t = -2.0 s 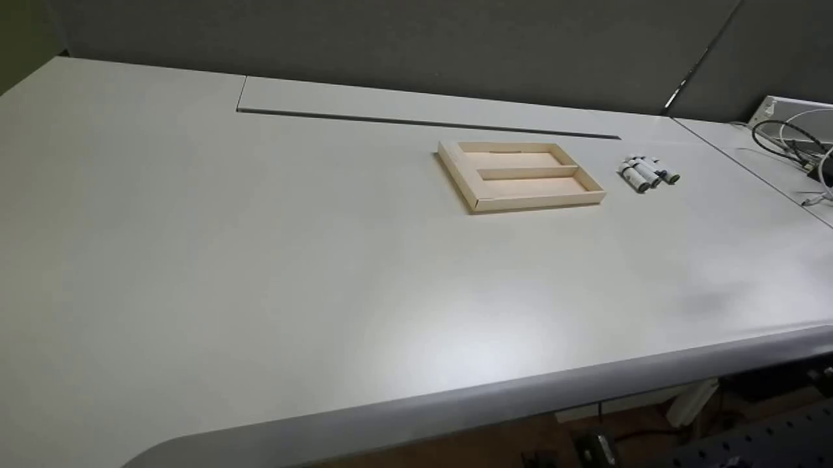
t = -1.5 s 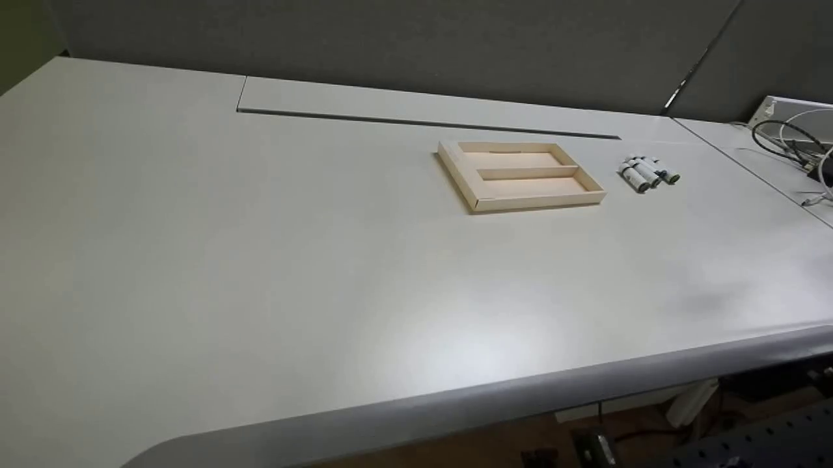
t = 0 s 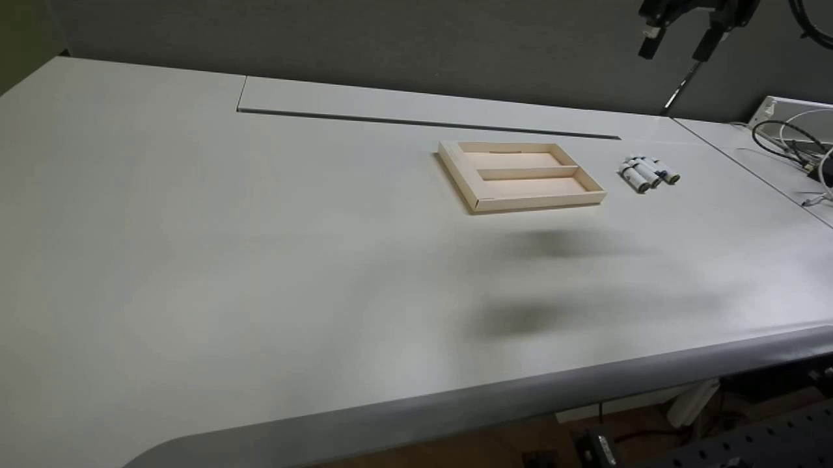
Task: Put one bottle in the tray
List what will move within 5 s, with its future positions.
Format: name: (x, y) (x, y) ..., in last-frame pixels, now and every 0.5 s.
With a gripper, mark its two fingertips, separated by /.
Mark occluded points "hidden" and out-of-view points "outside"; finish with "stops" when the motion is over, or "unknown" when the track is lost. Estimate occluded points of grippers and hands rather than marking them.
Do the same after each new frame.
small white bottle: (634, 178) (634, 178) (634, 178) (634, 178) (634, 178) (633, 178) (634, 178) (638, 175) (614, 146) (574, 146) (531, 155)
gripper: (698, 56)/(649, 54) (782, 41)/(730, 45) (741, 73)/(700, 79) (729, 92)/(689, 98) (678, 156)/(644, 162) (654, 174)/(626, 176) (649, 179)/(637, 180) (654, 183)/(646, 183) (628, 146)/(620, 146) (582, 146)/(574, 146) (542, 157)/(535, 158)

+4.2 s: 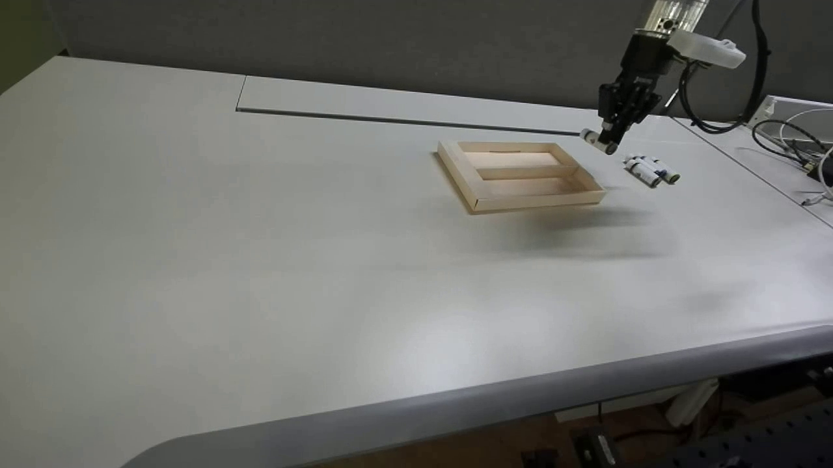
small white bottle: (599, 140) (557, 149) (520, 152) (503, 149) (490, 152) (480, 156) (480, 155) (479, 155) (476, 154) (467, 153) (466, 151)
gripper: (612, 143)/(604, 142) (566, 151)/(558, 151) (531, 155)/(524, 155) (519, 145)/(511, 145) (501, 157)/(493, 157) (497, 146)/(482, 146) (526, 132)/(514, 132) (515, 163)/(514, 163) (494, 162)/(493, 162) (476, 163)/(476, 163) (475, 149)/(475, 149)

